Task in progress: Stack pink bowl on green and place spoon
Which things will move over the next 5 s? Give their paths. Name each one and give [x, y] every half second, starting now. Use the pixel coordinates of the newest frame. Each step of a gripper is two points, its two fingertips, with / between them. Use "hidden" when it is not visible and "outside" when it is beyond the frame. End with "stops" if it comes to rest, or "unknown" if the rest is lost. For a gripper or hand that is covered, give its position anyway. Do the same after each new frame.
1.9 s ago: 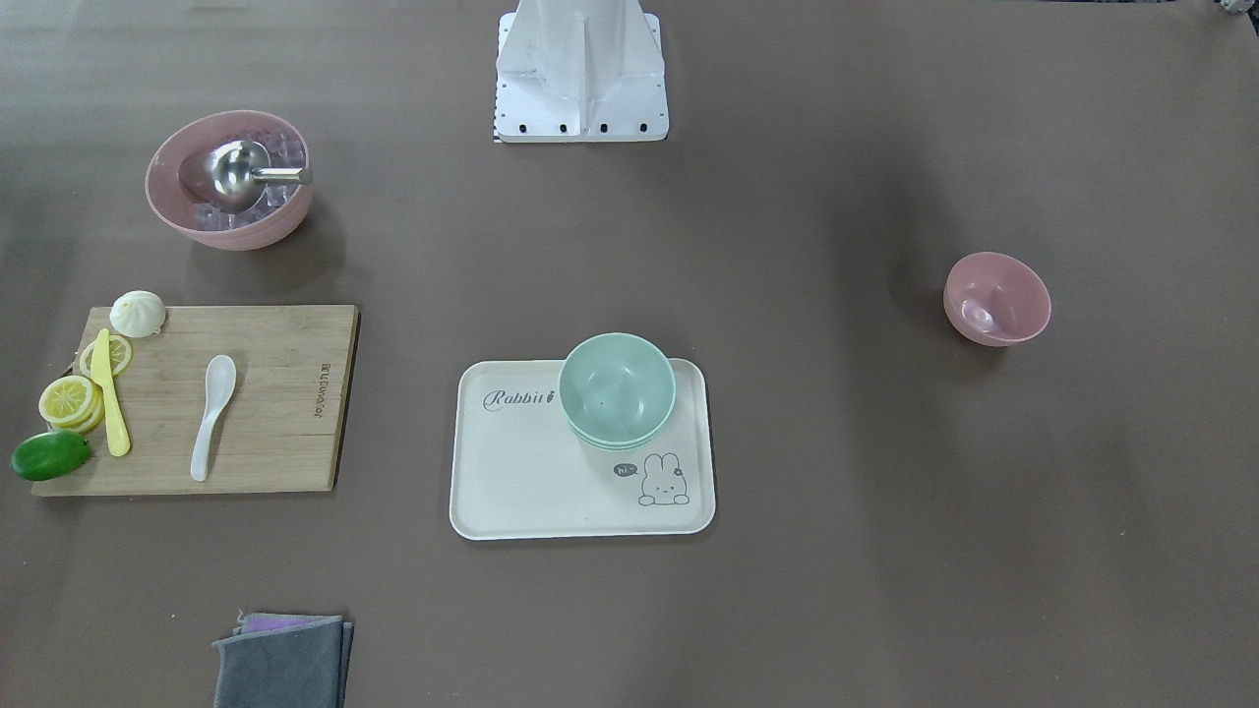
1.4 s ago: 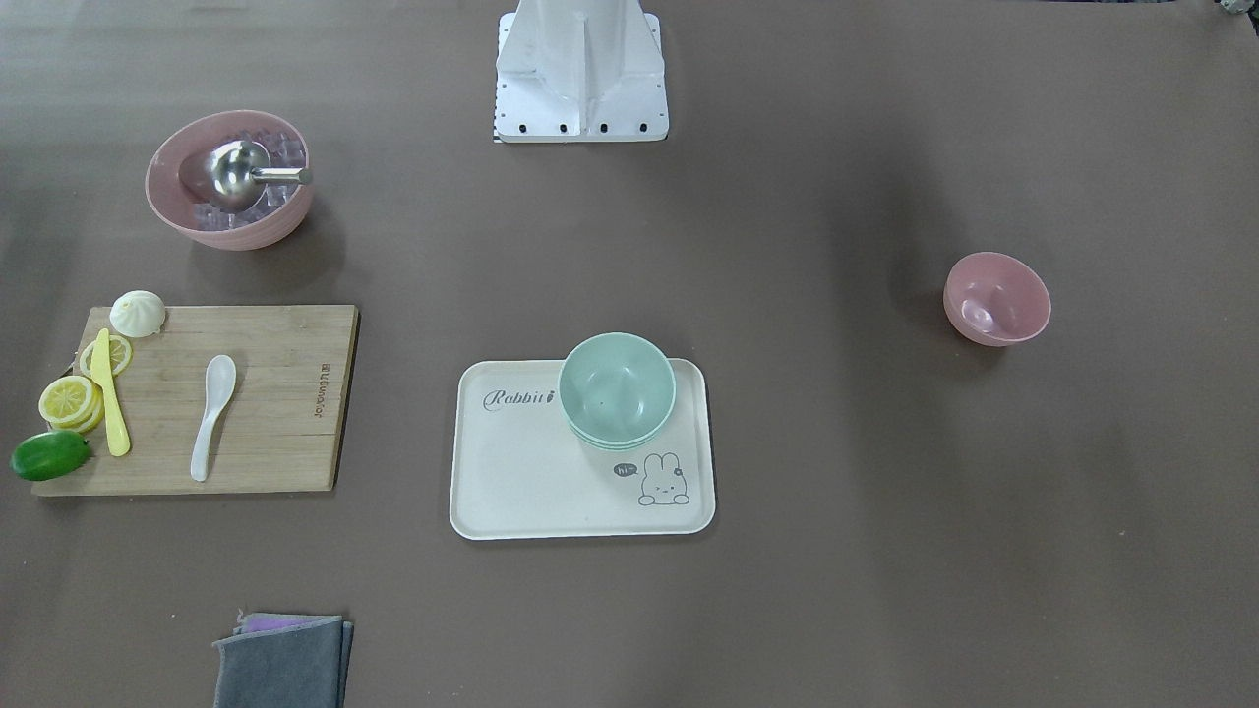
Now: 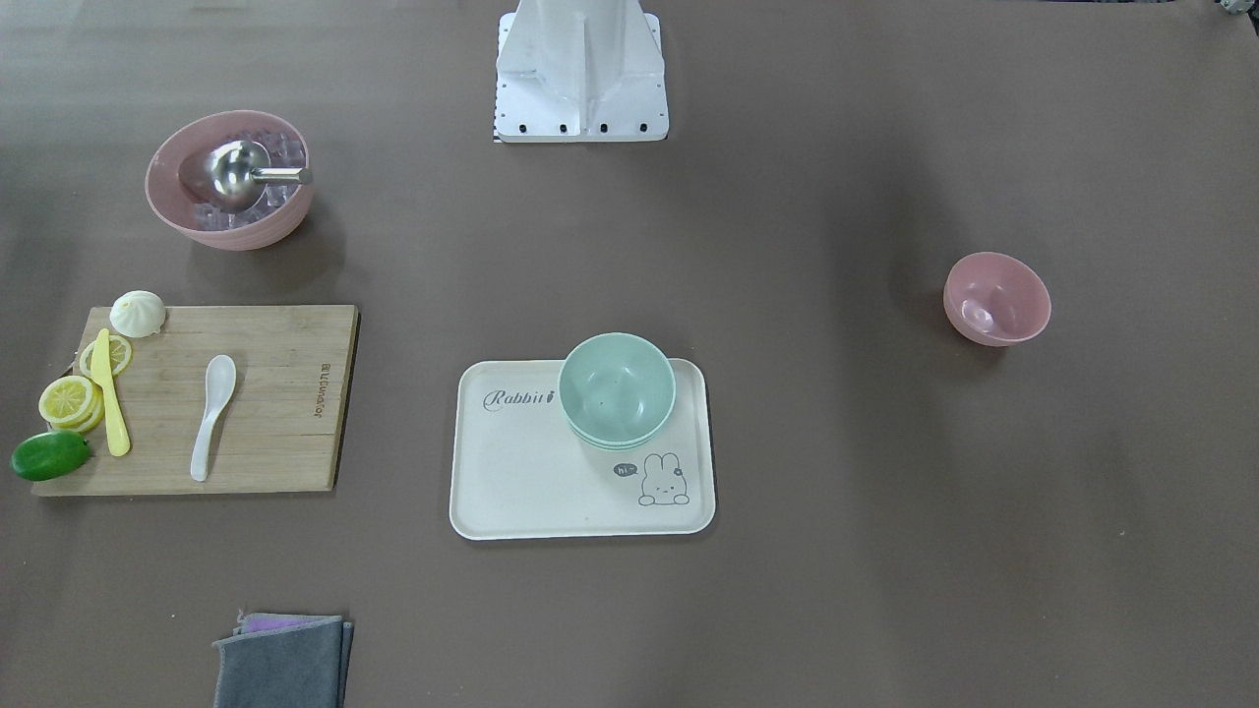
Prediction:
robot's left gripper: outside outside outside outside outside outside outside outside outside outside/[1199, 301] [1130, 313]/[1069, 307]

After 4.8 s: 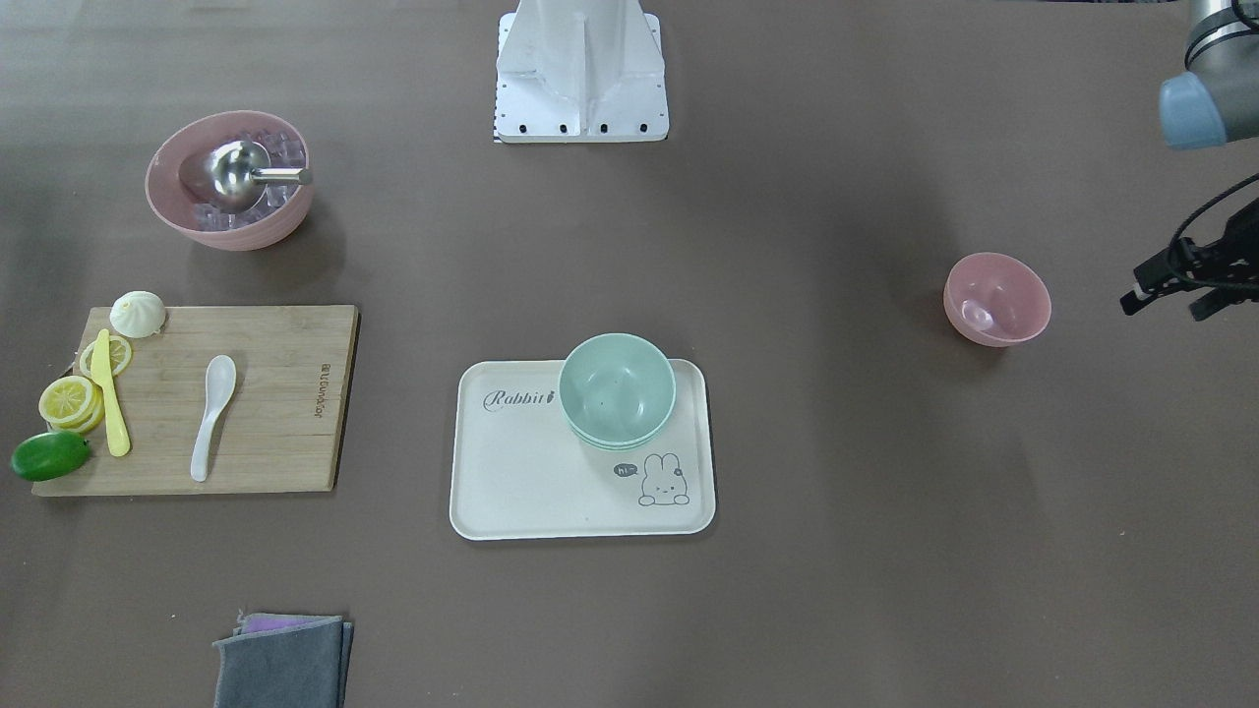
small pink bowl: [995, 299] [995, 299] [995, 299] [991, 296] [976, 284] [928, 304] [868, 336] [833, 347] [828, 352] stops
robot's left gripper: [1186, 316]/[1121, 309] [1105, 309]/[1047, 302] [1080, 309]/[1028, 302] [1051, 308]/[1033, 306] [1021, 290]/[1019, 289] [967, 304]/[966, 304] [903, 320]/[901, 321] [870, 332]/[868, 333] stops
robot's right gripper: outside outside outside outside outside outside [117, 376]/[40, 377] [199, 409]/[123, 405] [244, 419]/[169, 416] [249, 421]/[178, 419] [243, 426]/[185, 424]

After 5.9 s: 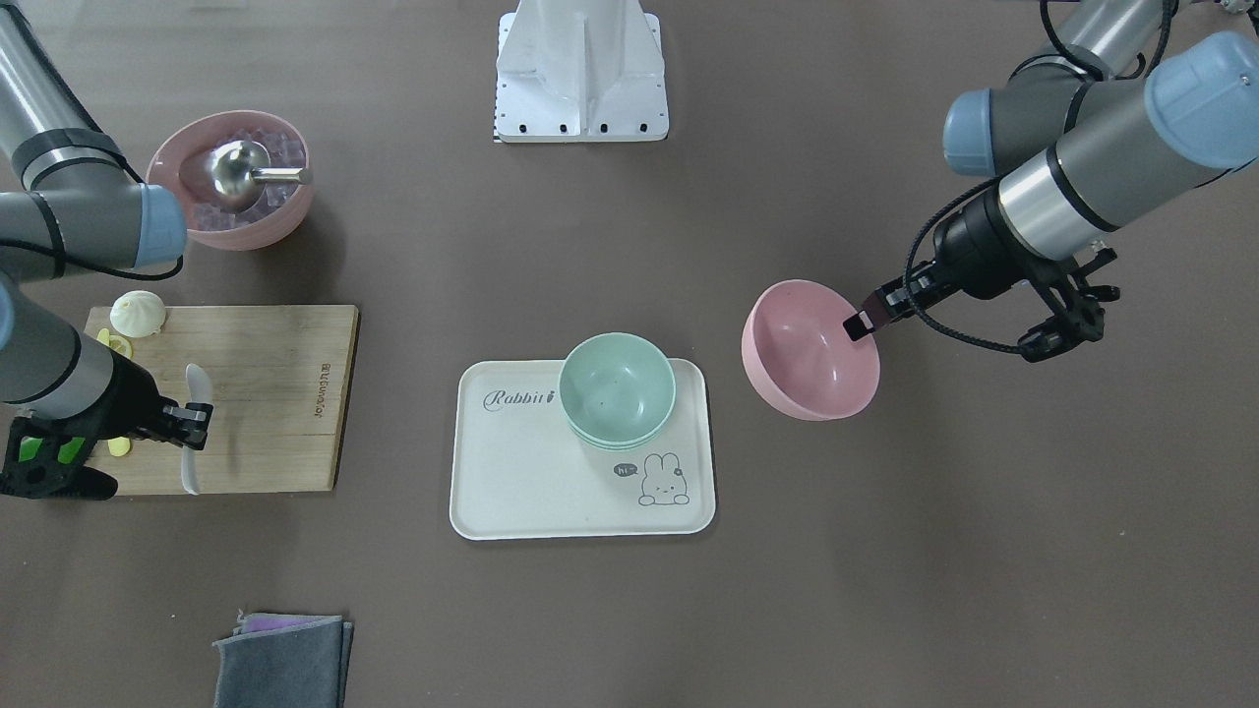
small pink bowl: [811, 350] [706, 351] [635, 355] [623, 362] [617, 374] [618, 385] stops
white spoon: [193, 423] [193, 422] [197, 419] [208, 415] [214, 413] [258, 406] [380, 387] [502, 368] [546, 381] [580, 398] [614, 415]
robot's left gripper: [848, 332]/[846, 333] [743, 332]/[741, 333] [678, 341]/[675, 341] [664, 348]/[661, 348] [661, 353]/[659, 354] [678, 362]/[637, 368] [705, 365]/[645, 373] [830, 351]/[771, 351] [883, 349]/[825, 349] stops
robot's right gripper: [212, 442]/[206, 442] [204, 451]/[198, 450] [220, 438]/[214, 438] [233, 435]/[227, 435] [234, 434]/[229, 434] [237, 433]/[231, 434] [322, 414]/[316, 414] [510, 392]/[504, 392] [613, 394]/[608, 394] [622, 393]/[613, 394] [630, 395]/[561, 400]

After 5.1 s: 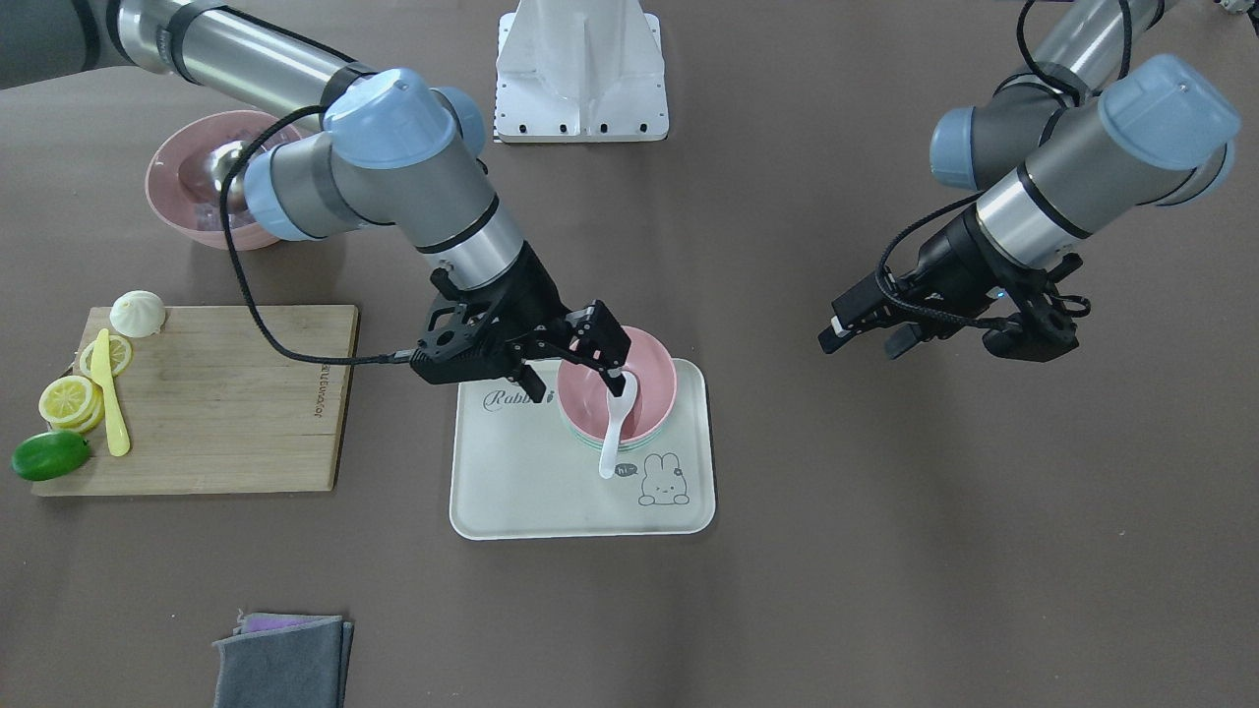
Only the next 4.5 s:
robot's left gripper: [885, 354]/[826, 348] [1028, 377]/[967, 369] outside outside outside outside outside stops
robot's right gripper: [621, 396]/[548, 402] [416, 402]/[325, 408] [157, 367]/[47, 374] outside outside outside stops

